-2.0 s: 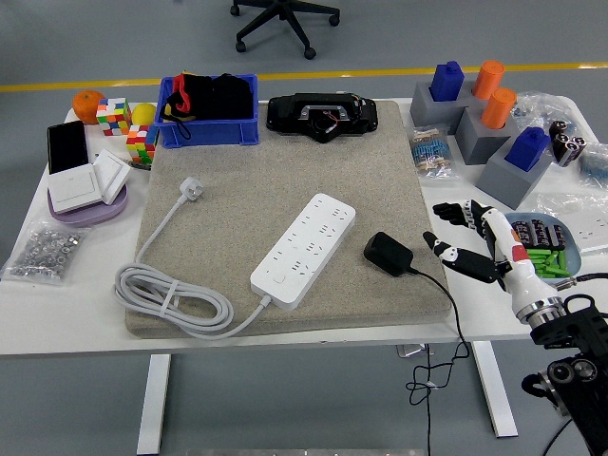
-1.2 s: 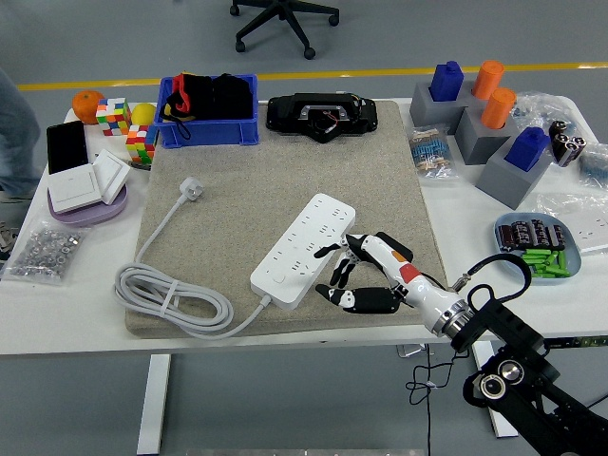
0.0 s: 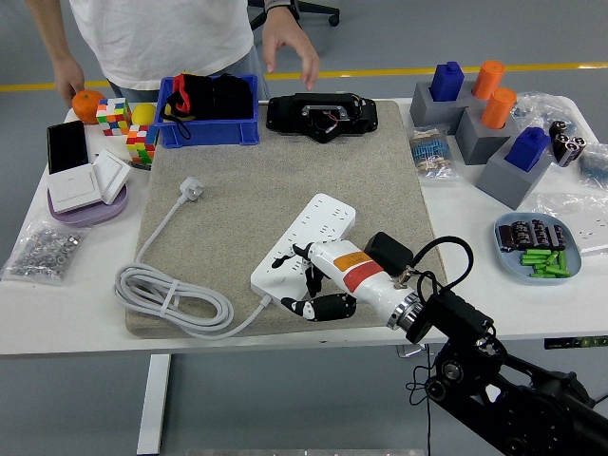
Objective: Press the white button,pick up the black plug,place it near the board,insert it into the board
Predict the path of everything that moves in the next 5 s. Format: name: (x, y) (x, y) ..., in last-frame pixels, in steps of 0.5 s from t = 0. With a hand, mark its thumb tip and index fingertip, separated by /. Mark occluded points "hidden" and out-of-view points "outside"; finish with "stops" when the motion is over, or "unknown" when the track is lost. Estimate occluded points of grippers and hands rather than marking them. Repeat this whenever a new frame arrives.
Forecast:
black and white robot hand: (283, 300)/(274, 267) (280, 307)/(271, 275) (287, 312)/(277, 282) (286, 310)/(278, 281) (285, 311)/(276, 278) (288, 310)/(279, 277) (288, 310)/(277, 276) (281, 296)/(273, 261) (330, 260)/(329, 222) (359, 265)/(367, 209) (363, 263)/(375, 211)
human hand on the left: (82, 96)/(72, 107) (161, 31)/(154, 40) (194, 42)/(188, 48) (185, 40)/(180, 49) (190, 43)/(184, 50) (190, 44)/(184, 51) (190, 46)/(185, 52) (188, 46)/(183, 52) (191, 48)/(185, 54) (190, 48)/(184, 55) (154, 33)/(161, 49)
human hand on the right: (270, 71)/(307, 85) (297, 199)/(356, 222) (307, 200)/(356, 225) (307, 200)/(356, 224) (306, 200)/(355, 224) (307, 200)/(355, 224) (306, 201)/(356, 224) (306, 202)/(357, 223) (306, 202)/(358, 222) (306, 202)/(358, 222) (357, 115)/(389, 125)

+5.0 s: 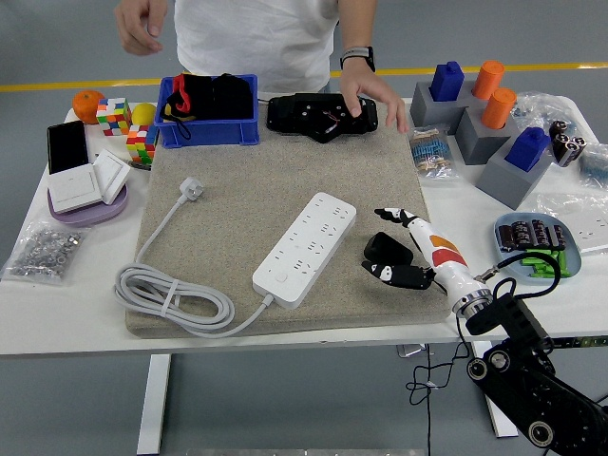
black plug adapter: (389, 254) (389, 254) (389, 254) (389, 254) (389, 254) (389, 250) (366, 229) (340, 221) (344, 222) (347, 227) (342, 228)
black and white robot hand: (363, 263)/(375, 211) (368, 271)/(378, 227) (374, 269)/(382, 233) (376, 268)/(383, 234) (381, 266)/(386, 237) (383, 263)/(389, 233) (364, 248)/(366, 211) (339, 239)/(340, 201) (342, 240)/(343, 202) (345, 244)/(346, 207) (340, 245)/(341, 209)
human hand on the left: (154, 33)/(161, 49) (252, 248)/(258, 271) (254, 251)/(264, 272) stops
human hand on the right: (357, 115)/(389, 125) (332, 96)/(347, 98) (321, 99)/(338, 101) stops

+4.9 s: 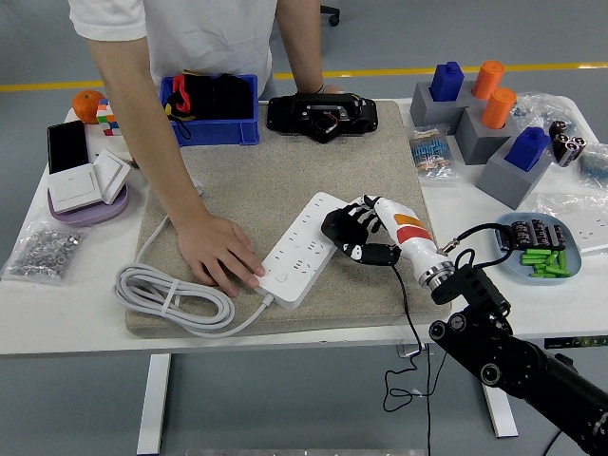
black plug adapter: (345, 229) (332, 225) (331, 220) (337, 217) (339, 217) (351, 221) (351, 231) (350, 234) (354, 233) (352, 235) (349, 236)
white power strip: (304, 250) (304, 250) (304, 250) (304, 250) (315, 257) stops
black and white robot hand: (342, 246)/(344, 210) (331, 243)/(331, 205) (331, 240)/(330, 200) (336, 236)/(337, 197) (338, 236)/(339, 197) (349, 239)/(351, 201) (349, 249)/(351, 211) (348, 251)/(349, 214) (352, 250)/(354, 213) (351, 252)/(352, 215) (347, 253)/(348, 216)
human hand on the left: (254, 253)/(263, 275) (254, 253)/(263, 275) (254, 253)/(263, 275) (269, 251)/(265, 279) (281, 262)/(277, 291) stops
human hand on the right: (321, 99)/(338, 101) (321, 99)/(338, 101) (321, 99)/(338, 101) (355, 83)/(370, 92) (326, 188)/(370, 200) (337, 168)/(383, 177) (321, 110)/(344, 113) (317, 99)/(334, 101) stops

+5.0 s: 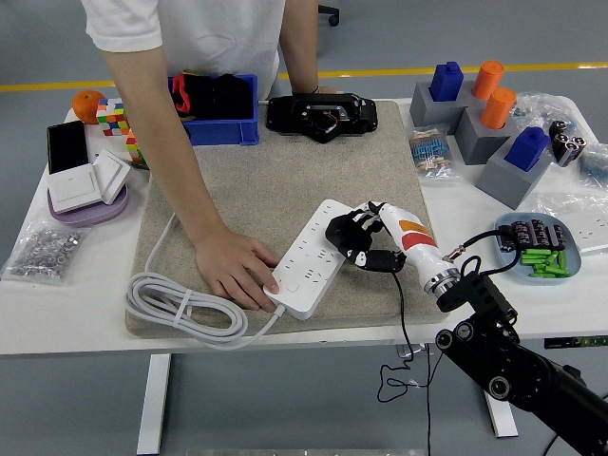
black and white robot hand: (347, 253)/(348, 216) (348, 251)/(352, 216) (346, 252)/(350, 215) (344, 255)/(348, 208) (336, 247)/(346, 194) (340, 267)/(353, 215) (334, 277)/(347, 225) (322, 277)/(336, 224) (315, 277)/(328, 223) (313, 275)/(325, 221) (337, 242)/(348, 191)
human hand on the left: (280, 263)/(277, 292) (280, 263)/(277, 292) (280, 263)/(277, 292) (280, 263)/(277, 292) (280, 263)/(277, 292) (280, 263)/(277, 292) (280, 263)/(277, 292) (280, 263)/(277, 292) (279, 263)/(276, 292) (277, 262)/(273, 290) (248, 206)/(240, 237)

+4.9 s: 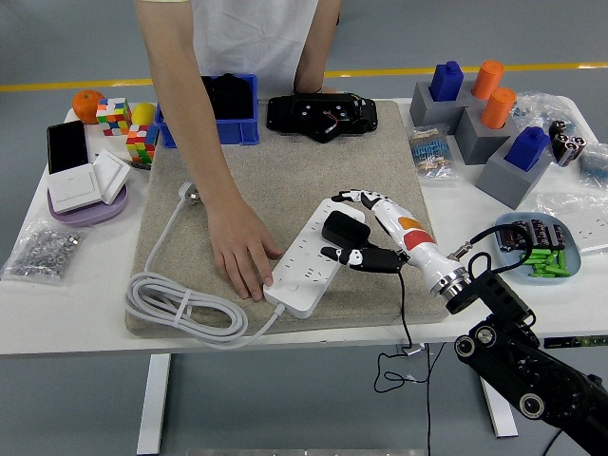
black and white robot hand: (322, 250)/(332, 199) (398, 211)/(416, 159) (505, 206)/(540, 164) (554, 201)/(593, 170) (559, 201)/(598, 173) (566, 200)/(605, 174) (570, 198)/(606, 171) (570, 197)/(606, 170) (569, 190)/(606, 163) (572, 184)/(606, 158) (572, 182)/(606, 156)
human hand on the left: (281, 255)/(270, 284) (116, 11)/(122, 49) outside outside outside outside outside outside outside outside outside
human hand on the right: (317, 99)/(334, 101) (317, 99)/(334, 101) (202, 53)/(211, 59) (11, 76)/(3, 86) outside outside outside outside outside outside outside

